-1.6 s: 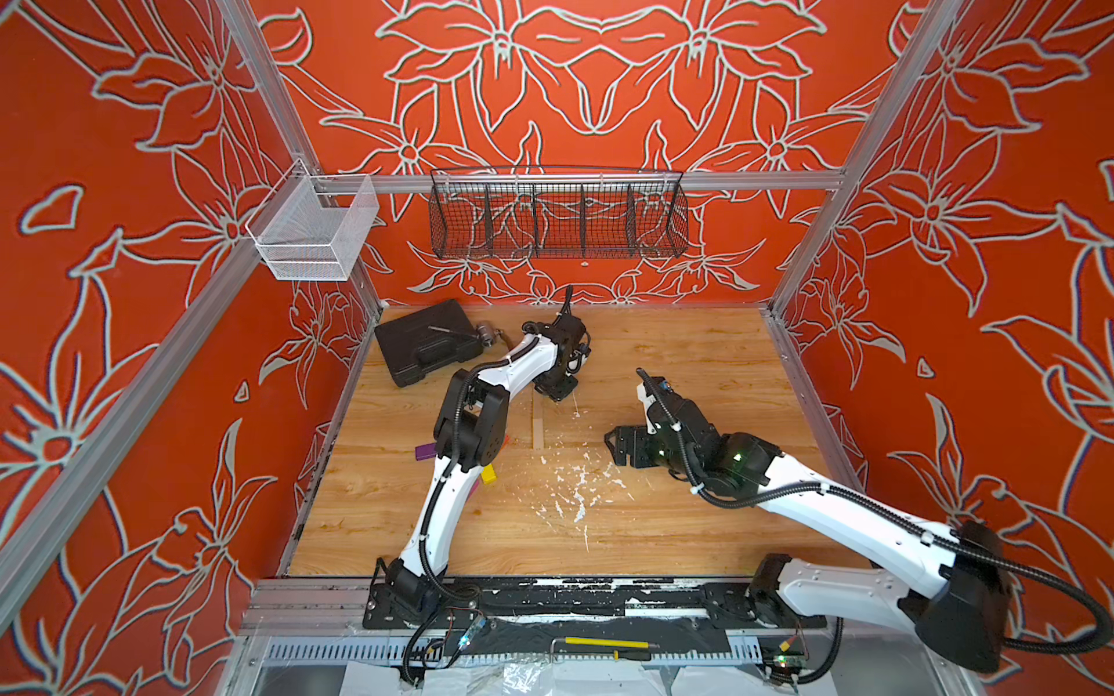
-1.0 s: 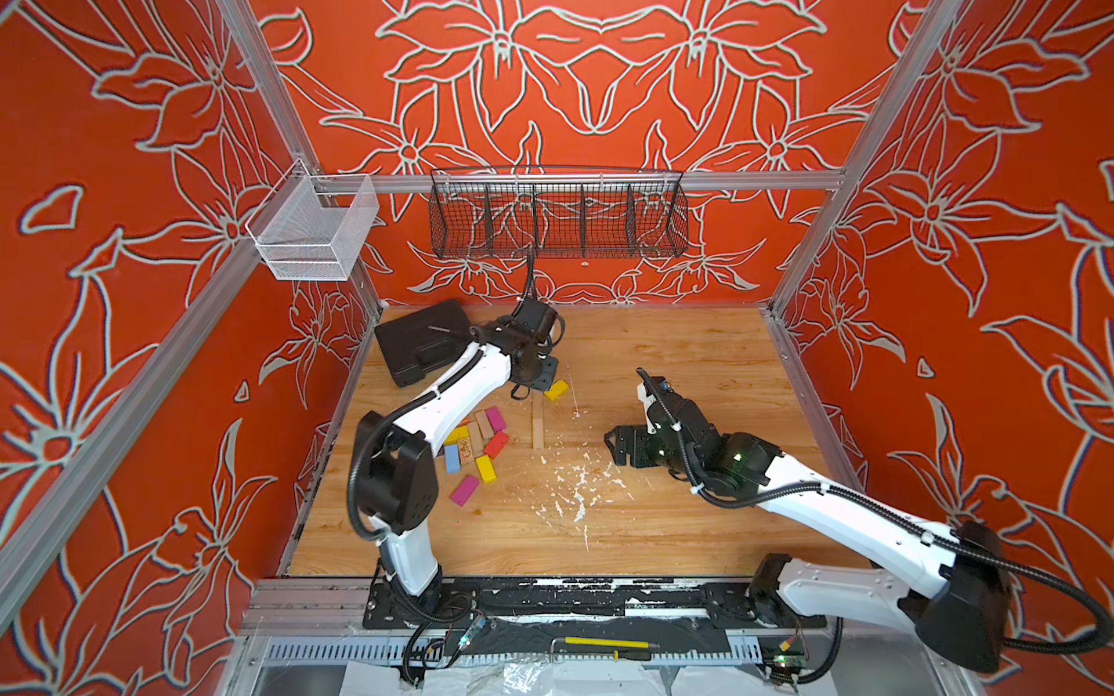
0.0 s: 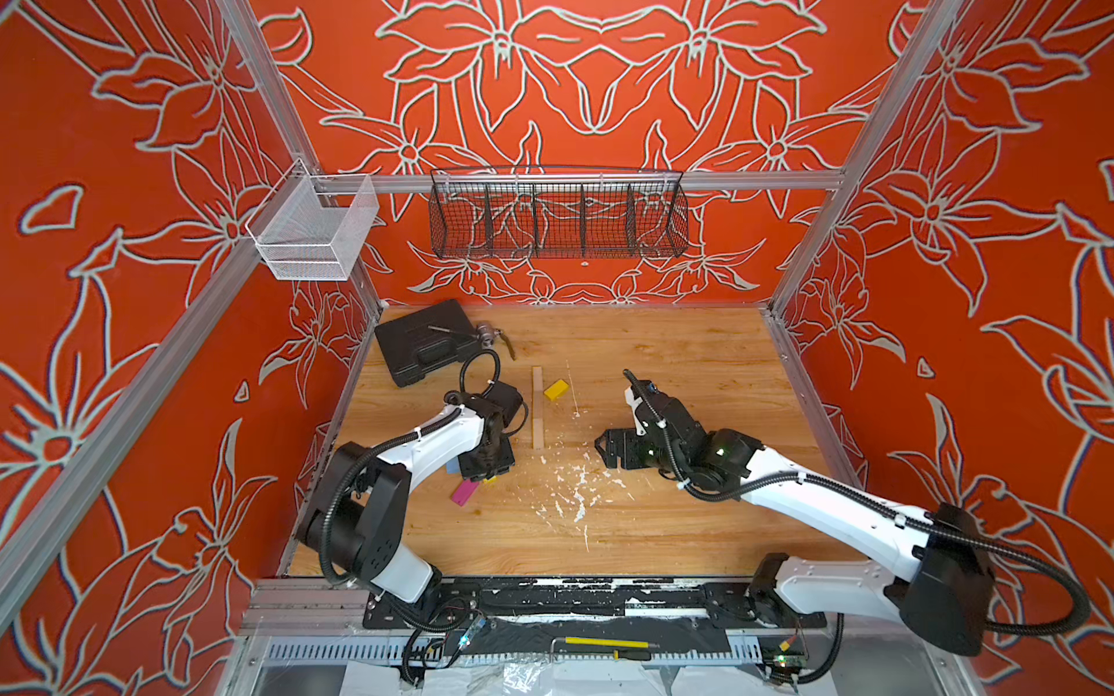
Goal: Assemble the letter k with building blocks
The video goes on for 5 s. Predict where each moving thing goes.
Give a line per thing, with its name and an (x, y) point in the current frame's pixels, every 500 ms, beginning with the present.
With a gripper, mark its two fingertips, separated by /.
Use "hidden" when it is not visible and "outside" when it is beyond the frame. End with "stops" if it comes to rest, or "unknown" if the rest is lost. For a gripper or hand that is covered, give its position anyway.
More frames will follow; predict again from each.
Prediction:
yellow block: (486, 468) (486, 468) (487, 468) (531, 444) (570, 427) stops
left gripper: (473, 477)/(500, 470) (475, 474)/(499, 467) (477, 472)/(498, 465) (522, 448)/(542, 441) (561, 429)/(581, 424) (571, 429)/(592, 426) (570, 425)/(592, 421) (549, 433)/(565, 411) (513, 481)/(533, 444) (506, 525)/(542, 495) (504, 523)/(539, 494)
right gripper: (595, 440)/(606, 465) (595, 439)/(606, 463) (594, 437)/(606, 461) (603, 434)/(614, 460) (611, 434)/(622, 461) (614, 437)/(626, 465) (615, 433)/(627, 462) (599, 420)/(608, 449) (575, 412)/(584, 433) (569, 422)/(581, 435) (568, 420)/(581, 433)

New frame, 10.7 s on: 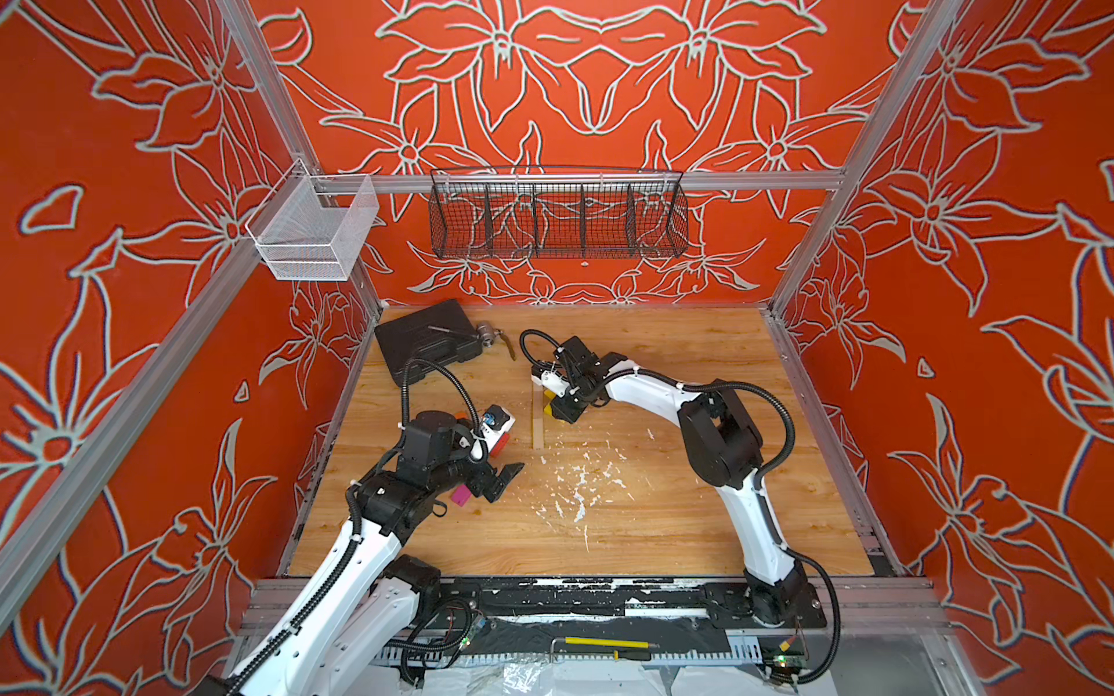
left gripper: (496, 498)/(524, 463) (496, 498)/(524, 463) (496, 498)/(524, 463) (496, 498)/(524, 463) (496, 492)/(521, 457) (516, 445)/(525, 423) (532, 421)/(539, 407) stops
right gripper: (552, 411)/(569, 423) (552, 411)/(569, 423) (552, 411)/(569, 423) (551, 411)/(568, 423) (550, 411)/(567, 423) (576, 396)/(592, 415) (596, 405)/(613, 427) (599, 411)/(615, 432) stops

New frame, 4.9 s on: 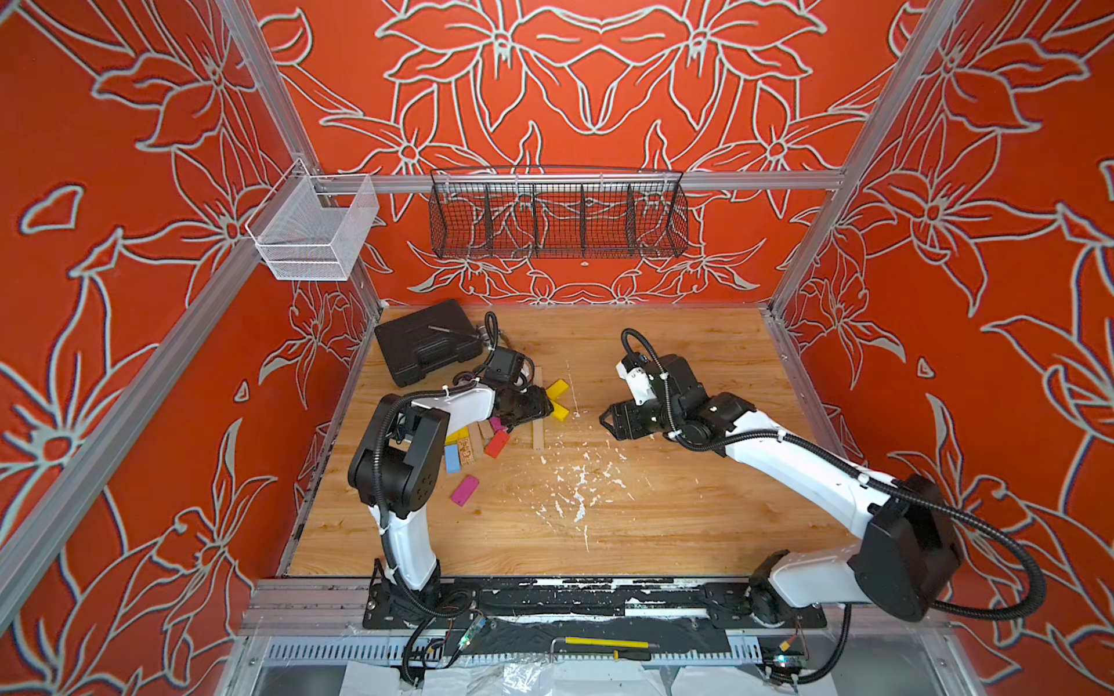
left gripper: (545, 418)/(554, 407) (517, 422)/(523, 404) (487, 456)/(504, 450) (485, 456)/(508, 453) (484, 451)/(511, 449) (485, 451)/(510, 450) (487, 451)/(508, 451) (521, 421)/(542, 420) (582, 394)/(601, 392) (591, 388)/(610, 386) (588, 387)/(607, 385)
right gripper: (601, 418)/(616, 437) (602, 415)/(618, 435) (601, 414)/(617, 435) (603, 413)/(620, 435) (607, 415)/(626, 439) (607, 416)/(627, 440) (610, 414)/(628, 439) (636, 408)/(643, 433) (662, 410)/(661, 438) (674, 415)/(672, 442) (675, 417)/(673, 445)

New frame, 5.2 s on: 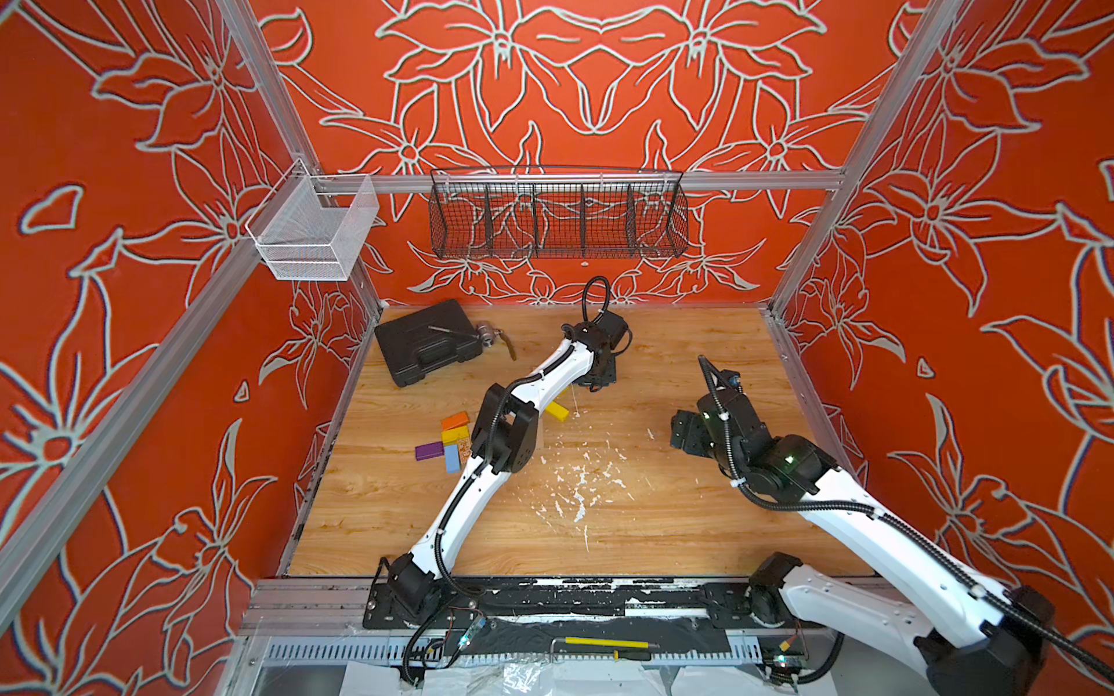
left gripper: (587, 386)/(606, 385) (587, 388)/(608, 386) (564, 399)/(587, 396) (527, 417)/(550, 412) (490, 435)/(513, 429) (460, 454)/(484, 445) (440, 470)/(465, 457) (439, 469)/(465, 457) (439, 470)/(464, 458) (441, 473)/(463, 461) (447, 466)/(467, 454)
right gripper: (675, 418)/(674, 445) (676, 418)/(674, 445) (670, 419)/(670, 446) (658, 420)/(661, 447) (645, 422)/(653, 448) (627, 424)/(641, 448) (610, 425)/(630, 447) stops

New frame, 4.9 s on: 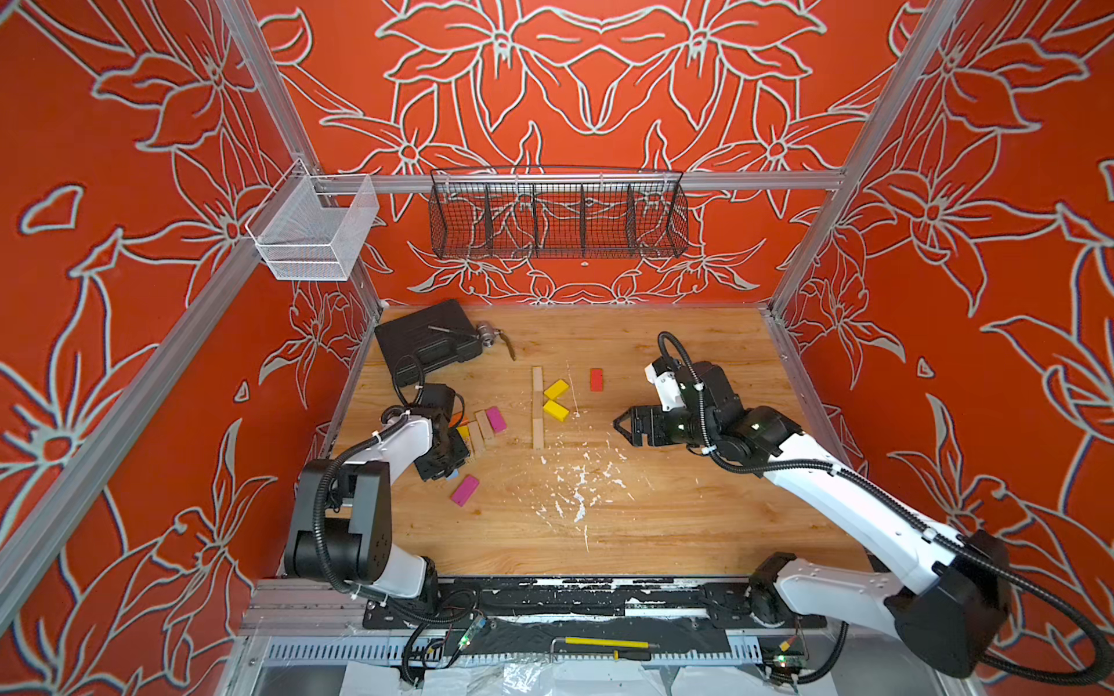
light blue block: (453, 465) hidden hidden (601, 409) stops
left gripper: (442, 473)/(463, 461) (465, 435)/(484, 426) (547, 412)/(567, 408) (587, 412)/(608, 408) (594, 412)/(615, 411) (594, 414)/(620, 414) (557, 424)/(567, 404) (539, 452)/(554, 425) (527, 478)/(550, 449) stops
right gripper: (614, 423)/(632, 444) (622, 415)/(638, 439) (631, 413)/(646, 440) (638, 418)/(654, 445) (643, 421)/(658, 448) (644, 421)/(660, 449) (611, 382)/(616, 407) (594, 378)/(607, 391) (583, 383)/(606, 385) stops

